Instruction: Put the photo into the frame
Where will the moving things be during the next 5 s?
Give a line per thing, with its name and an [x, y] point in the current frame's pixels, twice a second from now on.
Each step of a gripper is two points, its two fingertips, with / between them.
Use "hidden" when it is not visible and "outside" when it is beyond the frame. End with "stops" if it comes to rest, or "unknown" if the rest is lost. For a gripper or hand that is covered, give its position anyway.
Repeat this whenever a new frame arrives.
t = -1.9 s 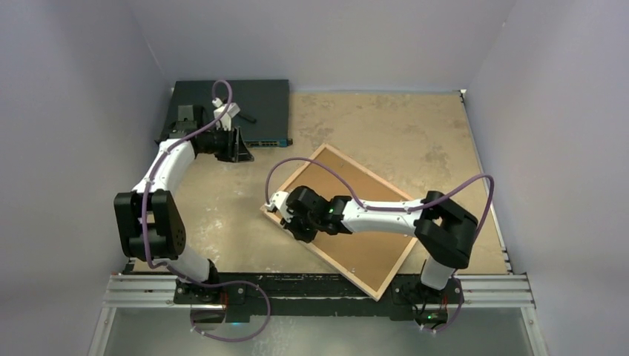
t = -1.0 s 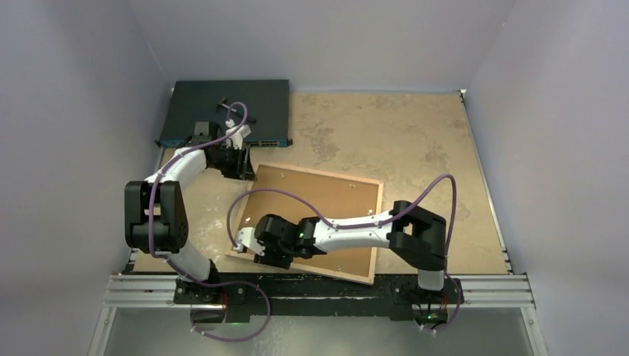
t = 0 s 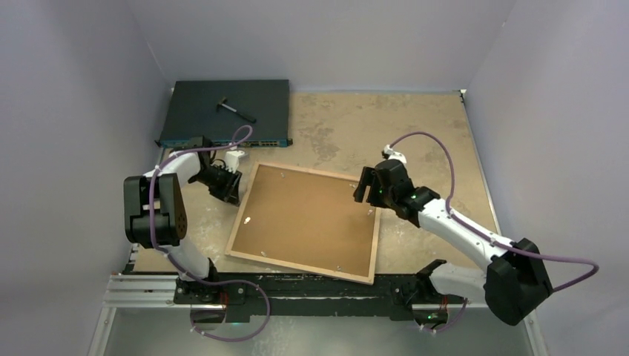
wooden picture frame: [310, 219] [313, 218] [328, 212] stops
robot's left gripper: [236, 201]/[239, 203] [239, 203]/[241, 204] [261, 196]/[262, 197] [261, 187]/[263, 189] [261, 196]/[265, 199] [265, 199]/[266, 199] [265, 199]/[266, 199] [265, 199]/[266, 199] [265, 199]/[266, 199] [262, 197]/[263, 197] [253, 205]/[254, 206]
robot's right gripper: [355, 194]/[376, 198] [370, 196]/[382, 201] [384, 173]/[396, 178] [376, 142]/[399, 152] [290, 198]/[306, 197] [271, 223]/[284, 221] [263, 222]/[274, 220] [261, 222]/[271, 220] [260, 222]/[268, 220] [262, 216]/[271, 214] [316, 178]/[332, 181]

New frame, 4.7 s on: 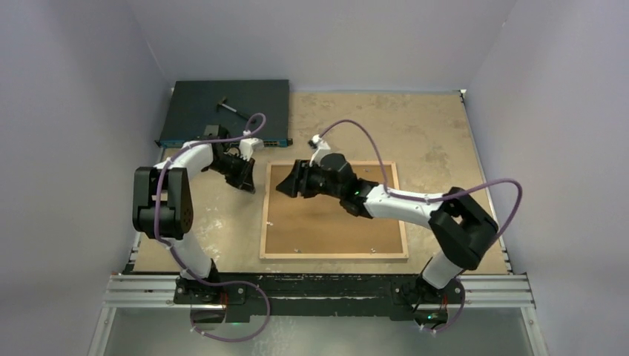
wooden picture frame: [332, 209] [332, 209] [335, 208] [343, 203] [348, 200] stops
robot's left gripper: [255, 191]/[255, 191] [255, 208]/[256, 209] [262, 213]/[262, 214] [283, 230]/[283, 231] [284, 220]/[284, 227] [277, 170]/[279, 173] [282, 175]/[283, 176] stops
robot's right gripper: [277, 188]/[289, 187] [368, 163]/[388, 174] [382, 164]/[402, 175] [372, 138]/[389, 147] [358, 135]/[378, 144] [343, 138]/[361, 143] [311, 170]/[324, 171] [295, 176]/[307, 176] [289, 180]/[299, 179] [286, 180]/[296, 180] [286, 179]/[294, 179]

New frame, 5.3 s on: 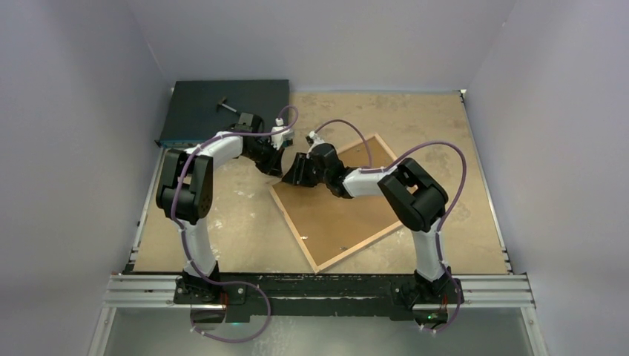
robot's right gripper: [283, 180]/[291, 180] [283, 177]/[291, 178] [283, 174]/[296, 175] [308, 159]/[327, 163] [295, 176]/[308, 180] [292, 176]/[301, 180] [290, 174]/[299, 178] [289, 174]/[297, 177] [287, 173]/[295, 176] [291, 168]/[301, 171] [283, 184]/[290, 185]

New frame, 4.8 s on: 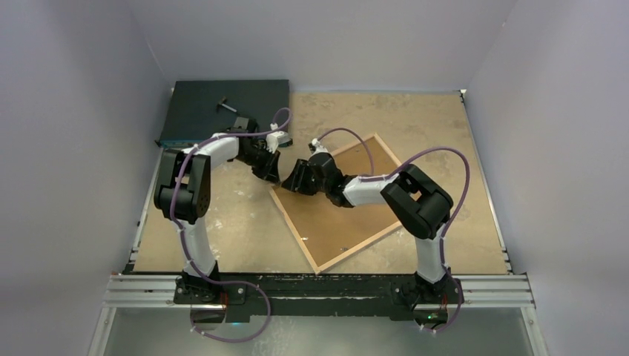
wooden picture frame: [348, 200] [348, 200] [348, 200] [348, 200] [348, 200] [348, 200] [348, 190] [356, 183] stops
robot's left gripper: [280, 182]/[280, 183] [279, 182]/[279, 183] [279, 182]/[280, 182] [278, 180]/[279, 181] [270, 175]/[271, 176] [270, 179]/[271, 179] [278, 183]/[279, 184] [302, 199]/[302, 199] [293, 194]/[295, 197] [263, 171]/[266, 173] [263, 174]/[266, 176]
robot's right gripper: [284, 184]/[292, 186] [282, 182]/[290, 184] [286, 177]/[293, 179] [282, 176]/[296, 179] [341, 191]/[364, 205] [358, 223]/[380, 239] [368, 202]/[388, 220] [388, 168]/[408, 185] [380, 135]/[402, 149] [305, 171]/[318, 170] [304, 177]/[311, 175]

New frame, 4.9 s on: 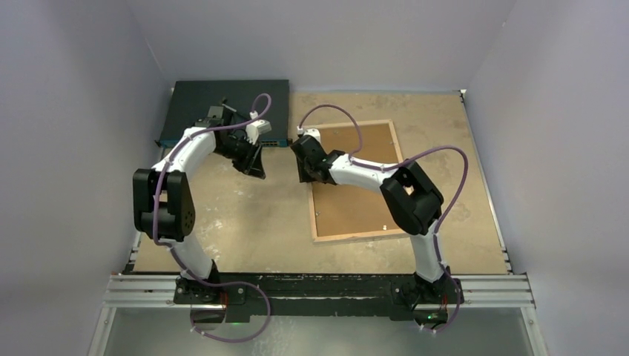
wooden picture frame: [357, 180] [361, 186] [360, 198] [354, 207] [348, 210] stops
robot's right gripper: [304, 175]/[311, 174] [313, 183]/[313, 183] [318, 210]/[318, 210] [305, 233]/[305, 232] [286, 220]/[296, 212] [287, 202]/[295, 199] [283, 203]/[290, 200] [281, 203]/[288, 201] [281, 204]/[287, 202] stops

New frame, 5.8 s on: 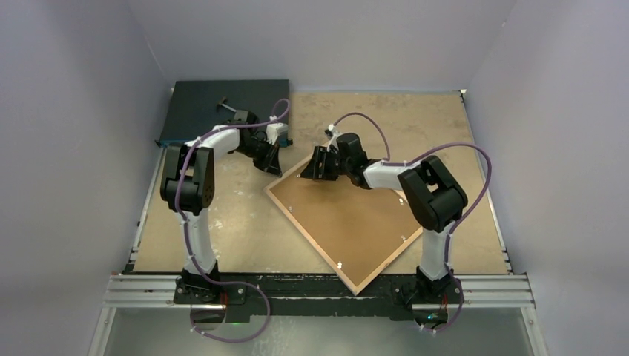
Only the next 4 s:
robot's left gripper: [282, 175]/[283, 175] [282, 175]/[283, 175] [282, 175]/[283, 175] [282, 175]/[283, 175] [282, 175]/[282, 175] [282, 175]/[282, 175] [282, 175]/[282, 175] [277, 174]/[279, 175] [258, 155]/[266, 161]
robot's right gripper: [301, 175]/[311, 176] [293, 177]/[301, 178] [291, 173]/[299, 175] [291, 172]/[297, 174] [289, 171]/[295, 173] [289, 172]/[296, 173] [287, 171]/[294, 173] [292, 169]/[305, 167] [302, 235]/[316, 227]

